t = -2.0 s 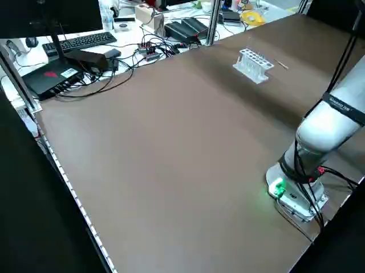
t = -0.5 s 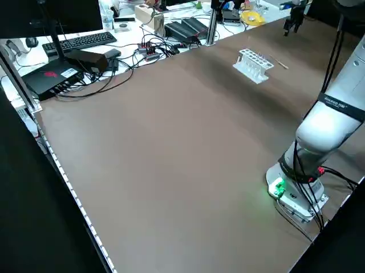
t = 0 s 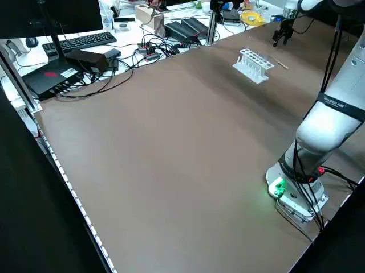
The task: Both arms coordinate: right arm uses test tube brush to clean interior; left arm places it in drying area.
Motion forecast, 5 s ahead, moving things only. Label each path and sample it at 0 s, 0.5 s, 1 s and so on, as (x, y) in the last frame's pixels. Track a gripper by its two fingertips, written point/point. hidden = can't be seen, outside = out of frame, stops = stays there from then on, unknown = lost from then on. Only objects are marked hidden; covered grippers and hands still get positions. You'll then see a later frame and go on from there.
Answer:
thin test tube brush: (278, 61) (278, 61) (278, 61) (278, 61) (280, 59) (283, 55) (286, 52) (282, 47) (276, 43) (270, 36) (265, 26)
right gripper: (274, 46)/(285, 44) (271, 56)/(281, 54) (271, 59)/(278, 57) (273, 59)/(276, 58) (274, 57)/(276, 57) (275, 54)/(278, 53) (277, 50)/(279, 50) (275, 45)/(277, 45) (271, 40)/(273, 39) (268, 30)/(270, 30) (266, 18)/(268, 18)

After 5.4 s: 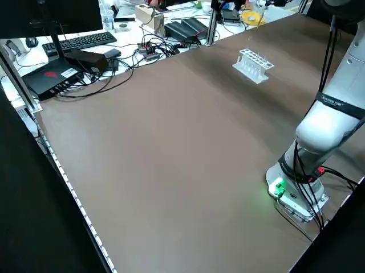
thin test tube brush: (261, 18) (259, 21) (257, 24) (256, 25) (255, 26) (254, 28) (254, 29) (253, 32) (252, 35) (251, 37) (251, 38)
right gripper: (265, 8)/(266, 9) (262, 11)/(264, 11) (260, 13)/(262, 14) (259, 14)/(261, 15) (258, 15)/(260, 15) (258, 17)/(259, 17) (257, 19)/(259, 19) (256, 22)/(258, 22) (255, 24)/(257, 25) stops

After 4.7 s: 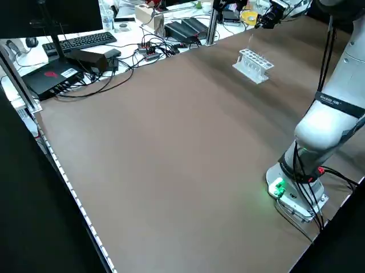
thin test tube brush: (251, 38) (251, 37) (251, 37) (251, 36) (251, 36) (252, 36) (252, 34) (253, 32) (254, 29) (255, 23) (259, 22)
right gripper: (254, 27)/(256, 28) (254, 27)/(256, 27) (254, 26)/(256, 27) (254, 26)/(256, 27) (254, 26)/(256, 27) (254, 26)/(256, 26) (255, 24)/(257, 24) (255, 22)/(257, 23) (256, 18)/(258, 18) (257, 12)/(259, 12) (260, 10)/(262, 11)

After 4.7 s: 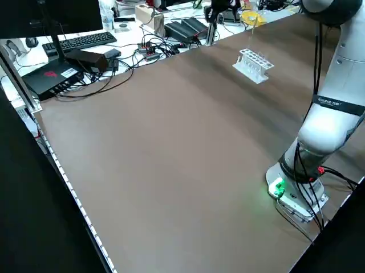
left gripper: (216, 26)/(234, 20) (224, 26)/(241, 20) (230, 30)/(247, 24) (236, 35)/(252, 29) (240, 39)/(254, 33) (243, 42)/(257, 36) (246, 46)/(259, 40) (246, 46)/(259, 40) stops
right gripper: (258, 10)/(259, 10) (261, 10)/(263, 11) (264, 16)/(266, 17) (268, 22)/(270, 23) (270, 29)/(271, 30) (271, 36)/(273, 36) (273, 43)/(275, 43) (272, 48)/(274, 48) (272, 53)/(274, 53) (273, 54)/(276, 54) (276, 47)/(283, 46)

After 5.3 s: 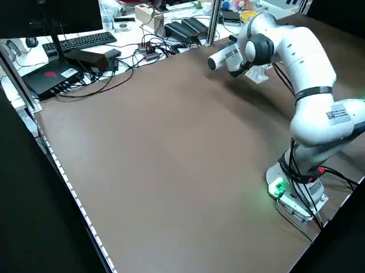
left gripper: (244, 47)/(256, 42) (246, 45)/(252, 43) (247, 44)/(250, 43) (247, 44)/(250, 42) (249, 35)/(253, 33) (252, 24)/(256, 22) (254, 15)/(258, 13) (255, 11)/(259, 10) (255, 14)/(258, 13) (255, 17)/(258, 16) (254, 22)/(257, 22)

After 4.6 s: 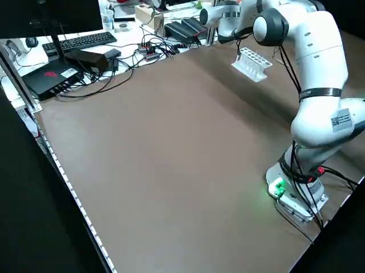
left gripper: (255, 17)/(258, 17) (254, 23)/(257, 24) (253, 30)/(256, 30) (252, 35)/(255, 36) (252, 38)/(254, 39) (252, 40)/(255, 41) (252, 42)/(255, 43) (253, 44)/(255, 45) (252, 46)/(255, 47) (251, 48)/(254, 50) (251, 50)/(254, 51)

